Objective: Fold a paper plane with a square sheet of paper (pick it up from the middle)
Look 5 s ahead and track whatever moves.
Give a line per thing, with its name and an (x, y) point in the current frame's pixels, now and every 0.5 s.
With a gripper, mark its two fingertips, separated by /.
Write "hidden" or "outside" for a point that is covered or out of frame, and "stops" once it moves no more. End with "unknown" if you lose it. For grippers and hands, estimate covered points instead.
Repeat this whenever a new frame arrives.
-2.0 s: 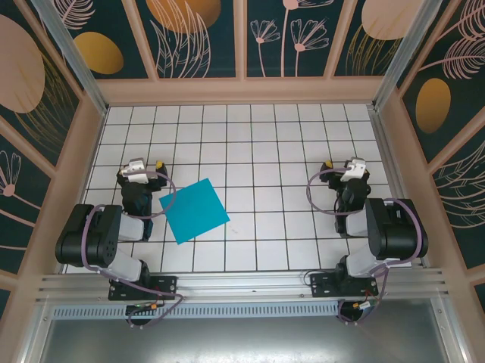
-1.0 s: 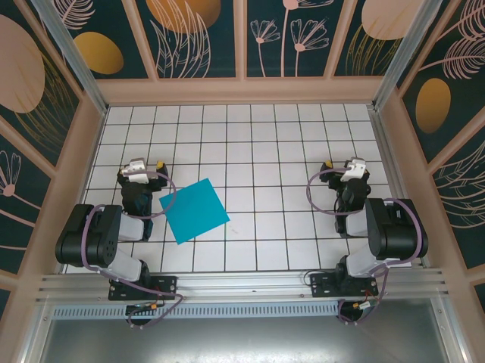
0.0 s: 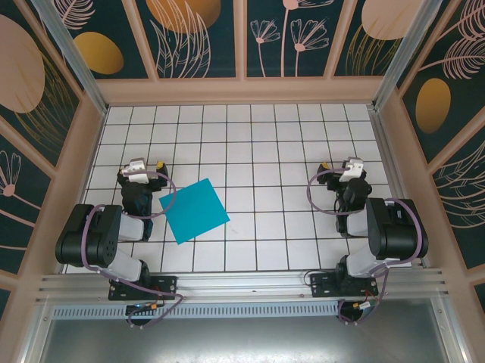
turquoise square sheet of paper: (194, 210) (194, 210) (194, 210) (194, 210) (194, 210) (197, 209) (213, 204) (249, 192) (253, 190) stops
robot's left gripper: (131, 166)/(158, 163) (131, 166)/(158, 163) (121, 158)/(149, 152) (122, 175)/(139, 158) (138, 184)/(156, 166) (137, 186)/(154, 169) (153, 187)/(168, 172) (175, 187)/(190, 175) (192, 190)/(208, 181) (193, 188)/(209, 179) (179, 170)/(200, 161)
robot's right gripper: (326, 163)/(351, 166) (326, 163)/(351, 166) (332, 138)/(356, 147) (257, 154)/(274, 159) (218, 161)/(231, 165) (181, 186)/(194, 187) (206, 187)/(218, 188) (247, 173)/(259, 176) (257, 185)/(269, 189) (260, 190)/(271, 197) (248, 168)/(269, 173)

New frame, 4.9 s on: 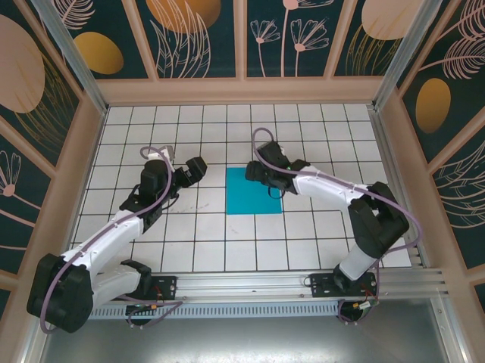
robot's right gripper: (252, 172)/(272, 177) (244, 181)/(269, 183) (243, 185)/(268, 186) (245, 188)/(269, 187) (246, 185)/(271, 186) (242, 178)/(267, 181) (243, 185)/(267, 186) (243, 183)/(268, 184) (243, 188)/(268, 187) (245, 187)/(266, 187) (250, 185)/(260, 185)

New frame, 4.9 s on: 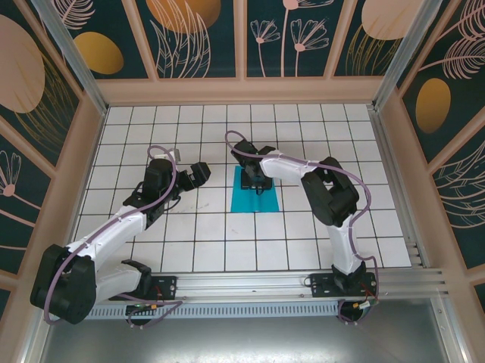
turquoise square sheet of paper: (255, 189) (244, 175) (247, 180) (251, 186) (255, 189) (258, 190) stops
robot's left gripper: (187, 176)/(207, 168) (187, 176)/(207, 168) (192, 179)/(211, 171) (198, 179)/(216, 172) (201, 179)/(218, 171) stops
robot's right gripper: (249, 186)/(262, 185) (243, 170)/(251, 173) (243, 175)/(250, 180) (252, 182)/(265, 189) (258, 184)/(272, 190) (261, 185)/(274, 191) stops

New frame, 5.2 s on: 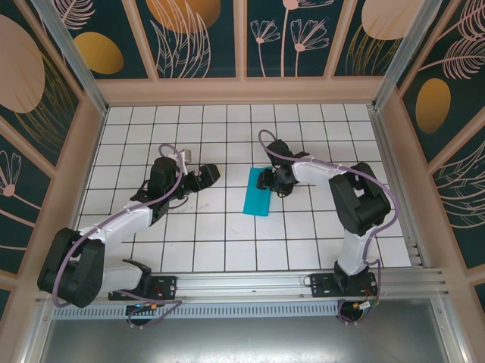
robot's left gripper: (203, 178)/(219, 171) (206, 180)/(219, 173) (231, 177)/(235, 175) (246, 183)/(246, 183) (251, 184)/(251, 184) (252, 187)/(252, 187) stops
robot's right gripper: (262, 187)/(277, 190) (262, 187)/(277, 190) (263, 187)/(277, 190) (263, 187)/(277, 190) (262, 187)/(278, 190) (262, 187)/(278, 190) (261, 186)/(277, 189) (268, 175)/(270, 176) (262, 185)/(262, 185) (269, 198)/(270, 198) (269, 195)/(270, 195)

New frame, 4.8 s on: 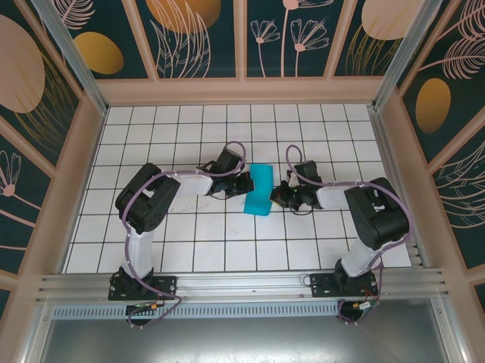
robot's right gripper: (270, 198)/(270, 198) (269, 200)/(269, 201) (269, 203)/(269, 203) (265, 206)/(266, 207) (264, 206)/(265, 206) (265, 211)/(265, 211) (265, 212)/(265, 213) (262, 194)/(263, 194) (267, 202)/(267, 202) (269, 190)/(269, 190) (268, 184)/(269, 185)

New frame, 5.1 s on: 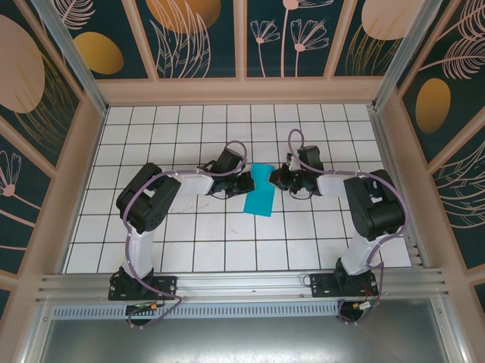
robot's right gripper: (268, 180)/(269, 180) (271, 184)/(271, 184) (272, 172)/(272, 172) (272, 176)/(273, 176) (273, 170)/(274, 170) (273, 160)/(274, 160) (274, 170)/(275, 170) (274, 166)/(275, 167) (271, 181)/(271, 181) (269, 192)/(270, 193) (265, 194)/(266, 194)

